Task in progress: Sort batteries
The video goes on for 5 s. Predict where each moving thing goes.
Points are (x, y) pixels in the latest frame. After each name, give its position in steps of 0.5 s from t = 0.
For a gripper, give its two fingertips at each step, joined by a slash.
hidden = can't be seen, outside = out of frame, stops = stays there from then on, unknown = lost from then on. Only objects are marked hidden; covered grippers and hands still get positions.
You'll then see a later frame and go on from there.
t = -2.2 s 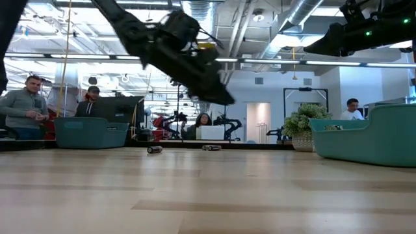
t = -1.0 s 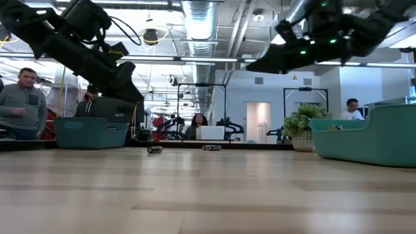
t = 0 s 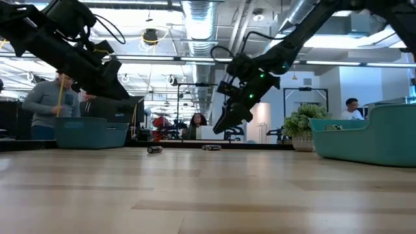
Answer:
black and copper battery: (214, 148) (214, 148) (217, 148) (221, 148) (223, 149) (222, 145) (219, 140) (220, 128) (233, 94) (246, 59) (262, 30)
silver battery: (209, 148) (209, 148) (207, 148) (201, 147) (196, 147) (194, 147) (195, 147) stops
silver battery: (211, 148) (211, 148) (209, 148) (204, 147) (200, 147) stops
robot's right gripper: (213, 135)/(212, 132) (210, 141)/(208, 138) (215, 145)/(212, 142) (216, 150)/(213, 146) (220, 152)/(218, 150) (220, 152)/(219, 151) (218, 149)/(217, 148) (213, 133)/(212, 133) (224, 105)/(223, 105) (235, 50)/(234, 51) (260, 21)/(258, 22)

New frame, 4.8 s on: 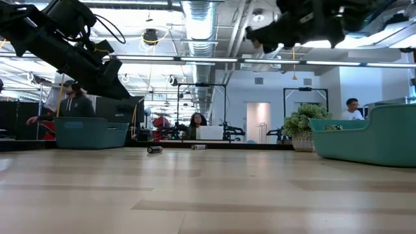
black and copper battery: (254, 38) (272, 23) (295, 44) (325, 66) (337, 84) hidden hidden hidden hidden hidden hidden
robot's left gripper: (123, 97)/(129, 97) (123, 97)/(129, 97) (123, 97)/(129, 97) (123, 98)/(129, 97) (124, 96)/(131, 95) (124, 96)/(131, 95) (127, 96)/(133, 94) (152, 100)/(158, 99) (184, 115)/(189, 114) (193, 134)/(198, 133) (194, 140)/(198, 139)
robot's right gripper: (250, 33)/(249, 34) (269, 18)/(268, 20) (291, 39)/(290, 40) (330, 71)/(329, 72) (333, 85)/(332, 86) (331, 90)/(331, 93) (316, 80)/(317, 83) (285, 80)/(288, 80) (274, 87)/(277, 87) stops

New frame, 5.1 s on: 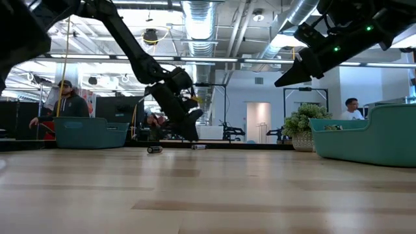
silver battery: (198, 147) (193, 147) (195, 147) (196, 147) (198, 147) (204, 118) (209, 87) (205, 59) (203, 46) (213, 46) (228, 55)
silver battery: (201, 147) (203, 147) (207, 147) (211, 147) (216, 148) (220, 148) (224, 148) (227, 148) stops
robot's left gripper: (193, 142)/(198, 141) (192, 147)/(197, 147) (191, 150)/(195, 150) (192, 150)/(193, 150) (196, 150)/(197, 150) (200, 130)/(201, 130) (207, 90)/(207, 89) (202, 60)/(200, 58) (199, 51)/(196, 49) (213, 45)/(210, 43) (221, 63)/(221, 63)

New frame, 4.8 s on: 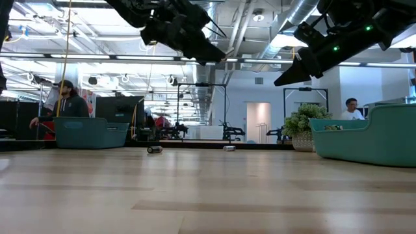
silver battery: (228, 55) hidden hidden (151, 81) hidden hidden hidden hidden hidden hidden hidden
robot's left gripper: (225, 56)/(224, 55) (209, 72)/(210, 72) (196, 73)/(196, 74) (158, 76)/(158, 78) (126, 95)/(127, 97) (105, 111)/(106, 113) (96, 119)/(99, 120) (93, 119)/(98, 122) (154, 107)/(158, 107) (174, 111)/(177, 110) (163, 115)/(167, 114)
robot's right gripper: (273, 85)/(276, 85) (274, 86)/(276, 85) (273, 85)/(276, 85) (272, 83)/(275, 83) (272, 83)/(275, 83) (272, 83)/(275, 83) (272, 83)/(275, 83) (272, 83)/(275, 83) (272, 83)/(275, 83) (250, 91)/(253, 90) (231, 118)/(230, 115)

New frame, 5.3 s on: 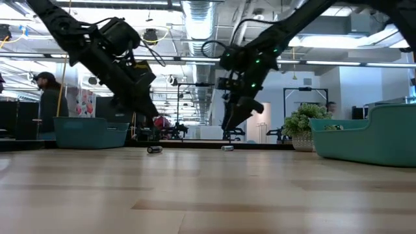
black and copper battery: (155, 150) (155, 150) (155, 150) (155, 150) (156, 150) (165, 150) (171, 150) (173, 148) (174, 146) (173, 136) (177, 106)
robot's left gripper: (154, 117)/(159, 116) (143, 118)/(147, 117) (139, 101)/(143, 99) (124, 85)/(128, 83) stops
robot's right gripper: (225, 133)/(221, 130) (207, 140)/(202, 137) (172, 126)/(167, 122) (152, 144)/(146, 139) (155, 152)/(149, 149) (163, 154)/(159, 152) (162, 153)/(160, 152) (162, 153)/(161, 152) (164, 151)/(163, 151) (164, 139)/(163, 139) (167, 106)/(166, 106)

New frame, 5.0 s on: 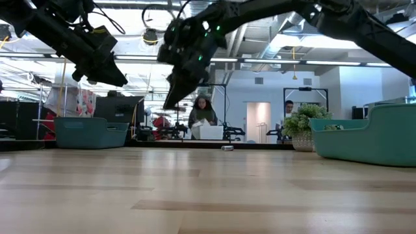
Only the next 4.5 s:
black and copper battery: (176, 108) (192, 80) (207, 55) (223, 23) (230, 5) (231, 4) (234, 6) (254, 8) (258, 5) (262, 3)
robot's right gripper: (166, 109)/(165, 109) (187, 81)/(185, 82) (200, 55)/(197, 57) (213, 12)/(210, 17) outside outside/(216, 1) outside (250, 1)/(245, 6) (249, 6)/(245, 11) (257, 0)/(253, 5)

